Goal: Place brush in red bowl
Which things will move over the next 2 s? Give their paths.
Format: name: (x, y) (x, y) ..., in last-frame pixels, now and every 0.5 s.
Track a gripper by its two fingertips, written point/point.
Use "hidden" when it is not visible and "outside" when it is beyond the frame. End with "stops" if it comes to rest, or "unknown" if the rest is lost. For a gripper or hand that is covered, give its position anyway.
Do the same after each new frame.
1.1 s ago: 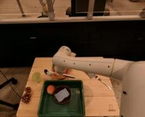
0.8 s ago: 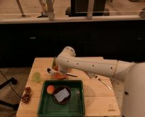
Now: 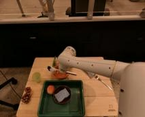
robot's right gripper: (62, 72)/(62, 71) (61, 71)/(62, 70) (61, 70)/(61, 69) (60, 73)/(62, 66) (60, 75)/(63, 63)

